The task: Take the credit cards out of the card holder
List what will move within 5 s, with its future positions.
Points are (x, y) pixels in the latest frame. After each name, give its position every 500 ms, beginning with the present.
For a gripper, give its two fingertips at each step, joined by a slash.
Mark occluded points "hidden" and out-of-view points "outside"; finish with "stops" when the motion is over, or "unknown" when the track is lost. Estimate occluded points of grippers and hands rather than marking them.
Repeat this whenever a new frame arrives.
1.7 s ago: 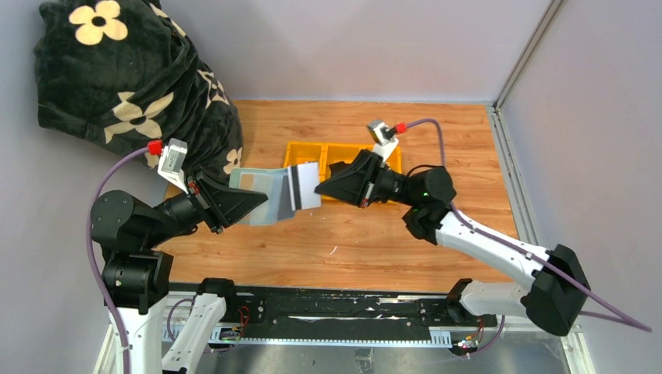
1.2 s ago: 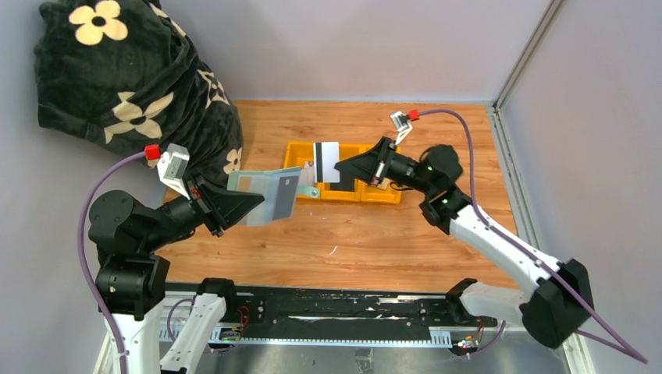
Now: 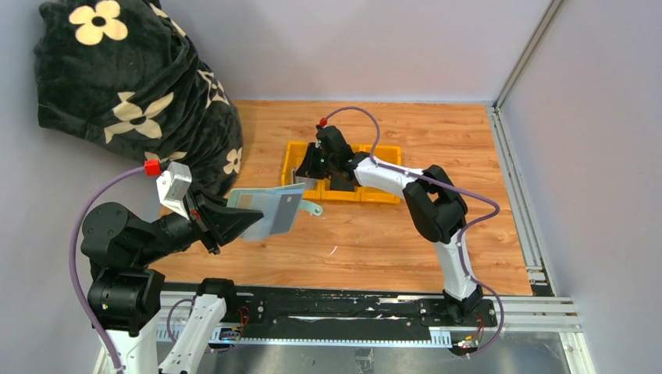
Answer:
green card holder: (266, 211) (268, 215) (267, 217) (263, 217) (259, 217) (287, 224) (317, 232) (328, 238) (322, 242) stops
robot's left gripper: (261, 210)/(262, 211) (262, 214)/(263, 215) (263, 215)/(264, 216) (262, 210)/(263, 211) (263, 208)/(265, 213) (267, 210)/(269, 217) (242, 179)/(266, 201) (240, 186)/(267, 200) (242, 192)/(268, 204) (248, 190)/(273, 197) (239, 181)/(265, 183)
robot's right gripper: (297, 173)/(299, 173) (296, 148)/(312, 147) (297, 188)/(294, 171) (298, 240)/(287, 216) (271, 225)/(267, 201) (261, 209)/(260, 207) (312, 212)/(313, 210) (322, 229)/(326, 226) (353, 211)/(374, 204) (446, 185)/(474, 195) (468, 196)/(494, 210)

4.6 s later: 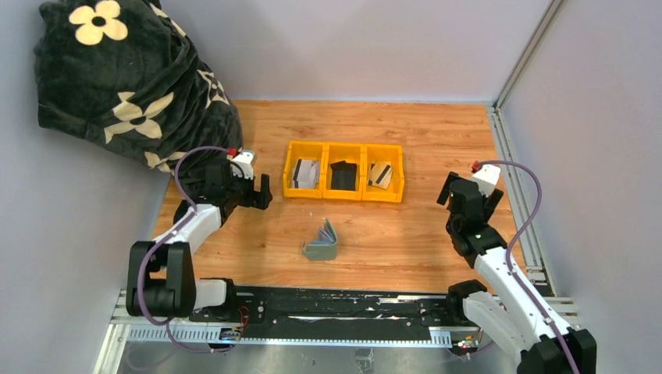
robot's left gripper: (248, 188)/(273, 195) (236, 181)/(263, 183) (231, 186)/(259, 188) (226, 175)/(255, 175) stops
robot's right gripper: (453, 189)/(481, 200) (468, 195)/(493, 209) (454, 193)/(481, 202) (443, 188)/(471, 193) stops

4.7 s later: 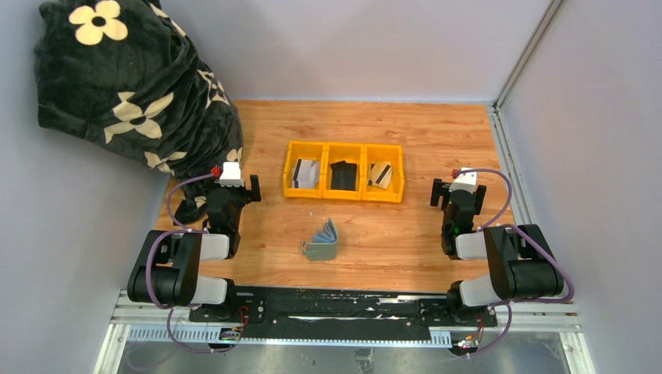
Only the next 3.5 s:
robot's right gripper: (443, 188)/(471, 193) (443, 188)/(471, 193) (443, 188)/(471, 193) (443, 188)/(471, 193) (443, 188)/(471, 193) (430, 189)/(457, 187) stops

